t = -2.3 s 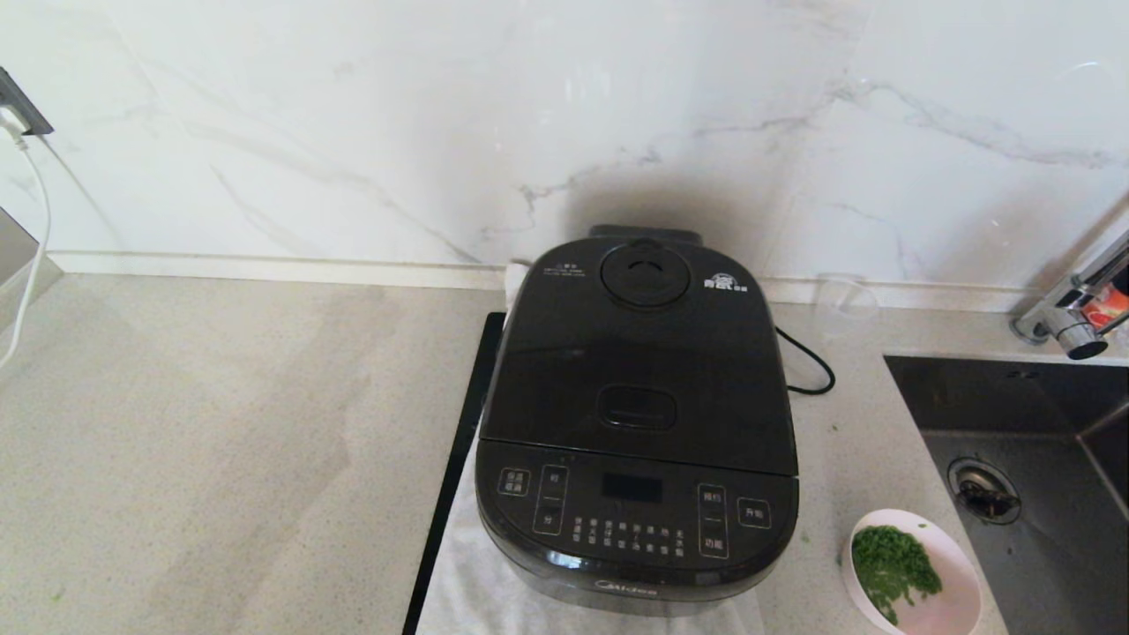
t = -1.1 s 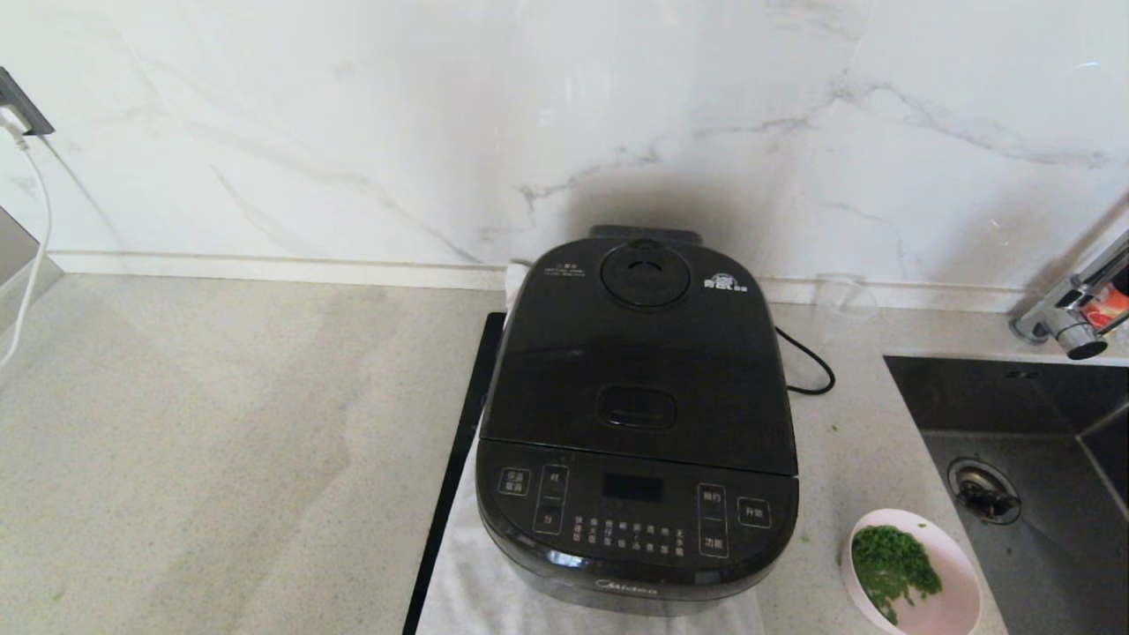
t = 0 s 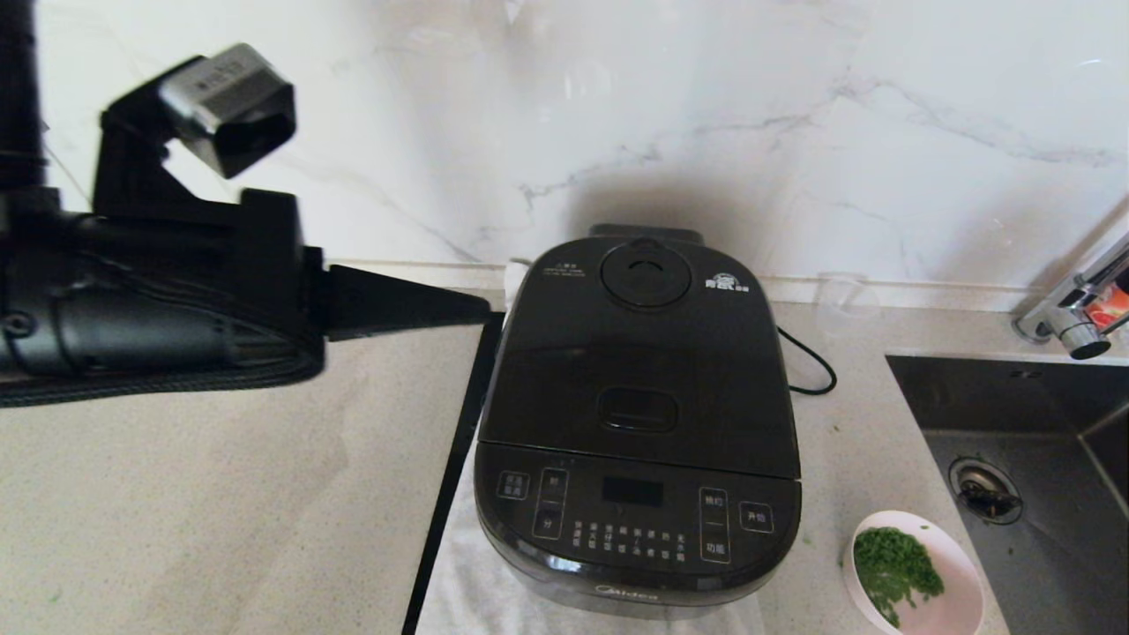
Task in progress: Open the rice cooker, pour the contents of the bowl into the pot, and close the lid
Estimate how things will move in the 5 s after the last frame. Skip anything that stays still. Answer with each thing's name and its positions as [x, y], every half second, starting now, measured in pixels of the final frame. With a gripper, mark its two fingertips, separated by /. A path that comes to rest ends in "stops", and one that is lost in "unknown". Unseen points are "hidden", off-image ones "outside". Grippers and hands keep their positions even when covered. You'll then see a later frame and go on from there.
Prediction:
robot's left gripper: [482, 306]/[482, 305] [608, 387]/[609, 387] [613, 402]/[615, 402] [631, 403]/[633, 403] [629, 388]/[631, 388] [628, 387]/[629, 387] [617, 399]/[619, 399] [617, 379]/[618, 379] [589, 266]/[591, 266] [567, 311]/[569, 311] [588, 386]/[589, 386]

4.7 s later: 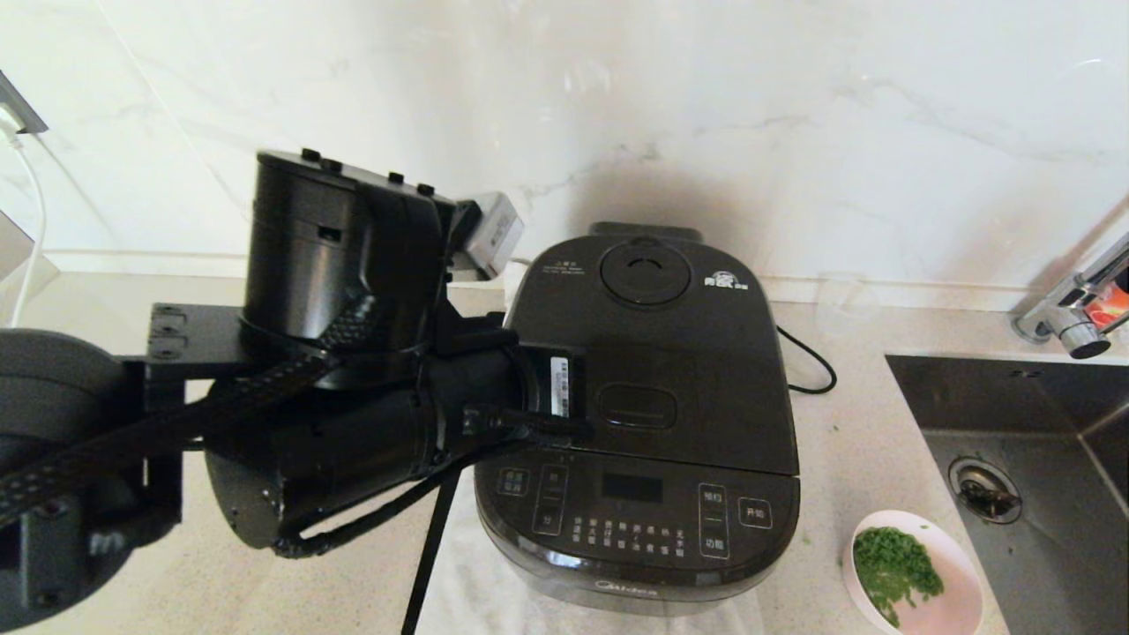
black rice cooker lid: [640, 353] [640, 353] [640, 353] [654, 299] [668, 246] [679, 164] [679, 138] stops
robot's left gripper: [575, 360]/[576, 360] [597, 393]/[598, 393] [627, 407]/[629, 408] [631, 412]/[633, 412] [615, 318]/[617, 318] [474, 86]/[476, 85] [110, 55]/[109, 54] outside [536, 464]/[537, 464] [629, 325]/[631, 324] [656, 242]/[657, 241]

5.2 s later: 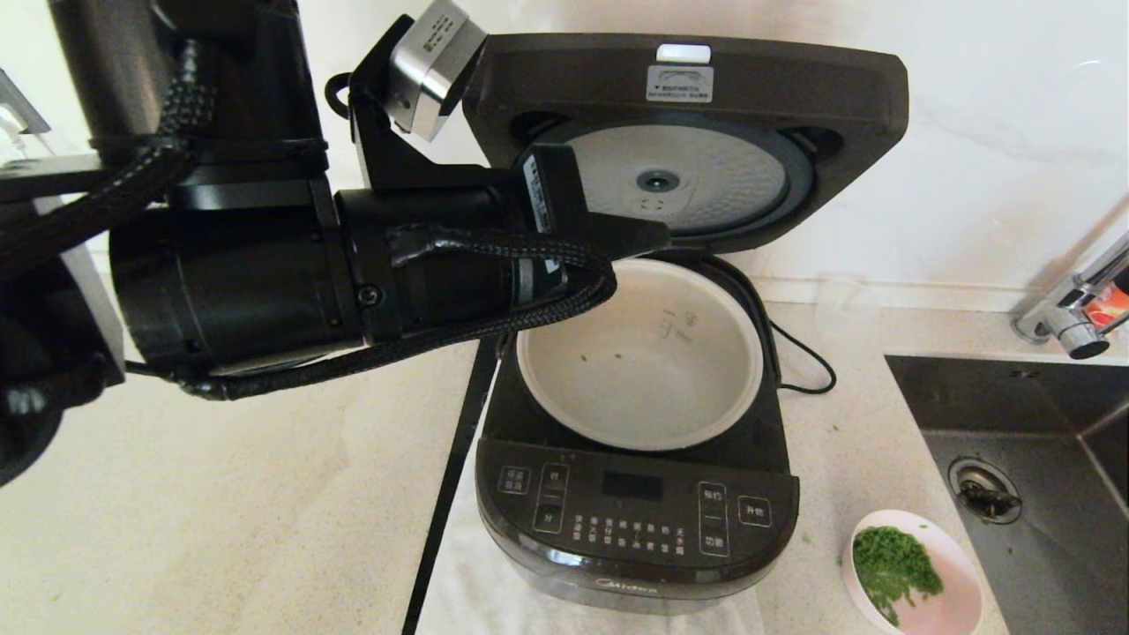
black rice cooker lid: [679, 138] [679, 135] [681, 129] [681, 118] [683, 108] [681, 110] [679, 113] [678, 127] [683, 118] stops
robot's left gripper: [660, 231]/[661, 231] [668, 193]/[669, 193] [677, 179]/[678, 178] [676, 161]/[677, 160] [681, 138]/[683, 138] [679, 147]/[681, 147] [674, 152]/[676, 151] [639, 247]/[641, 247] [551, 281]/[553, 281] [557, 166]/[559, 166] [585, 97]/[587, 97]

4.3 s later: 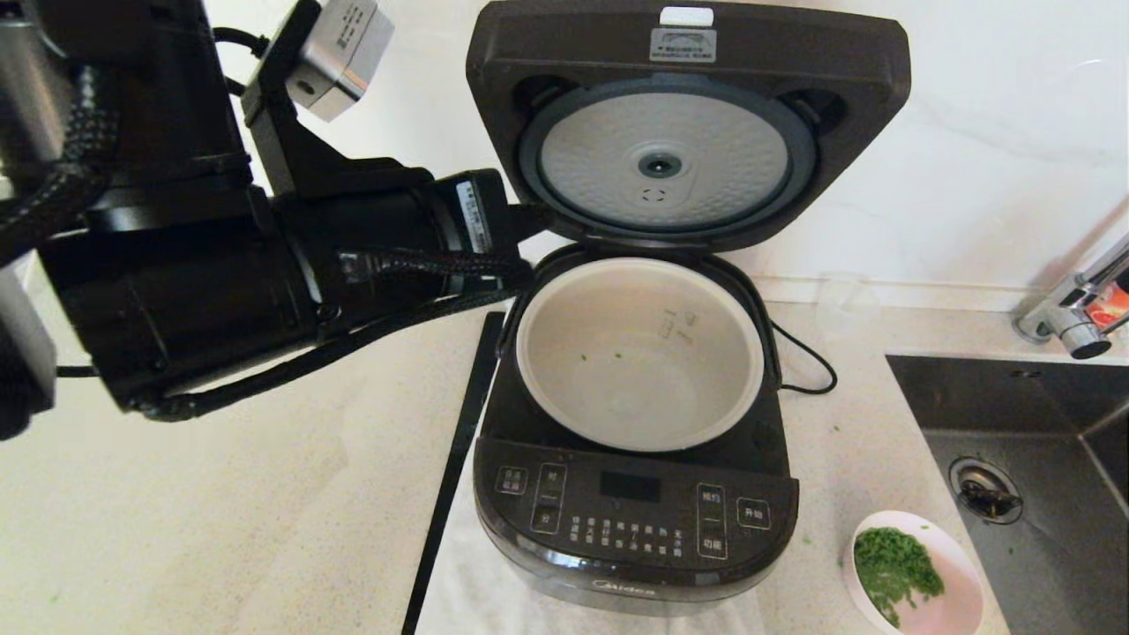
robot's left gripper: [547, 209]/[549, 209] [576, 113]/[577, 113] [594, 81]/[596, 81] [598, 54]/[599, 54] [604, 59]/[605, 59] [598, 83]/[600, 83] [560, 124]/[561, 124] [264, 142]/[266, 142] outside outside outside

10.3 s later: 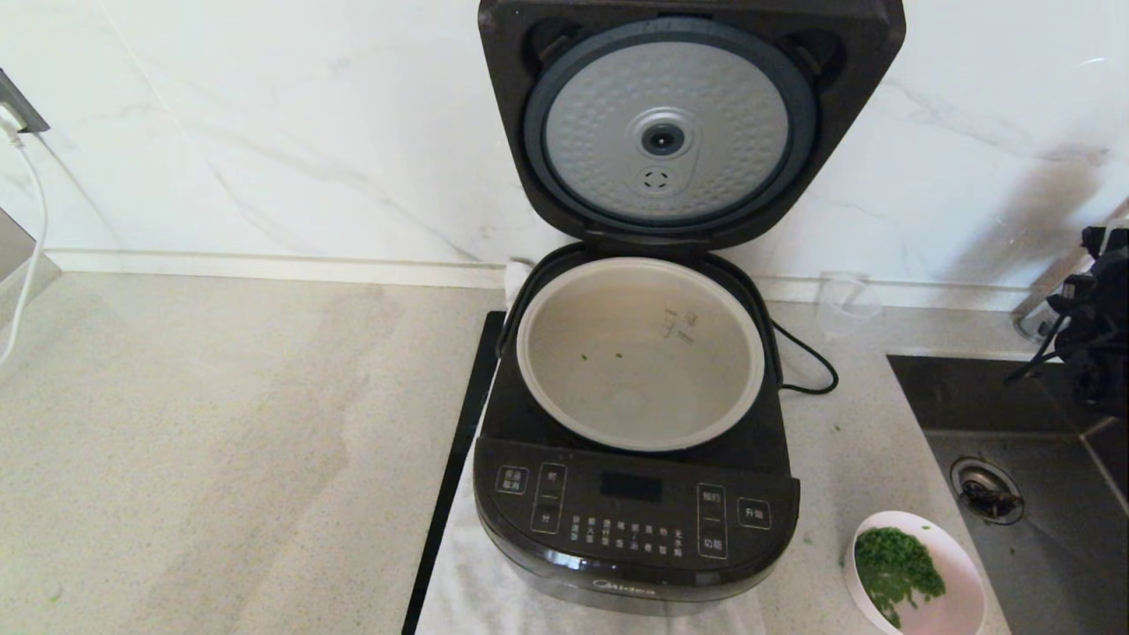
robot's right gripper: outside outside outside outside outside outside outside [1126, 281]/[1127, 281] [1123, 300]/[1125, 300] outside outside

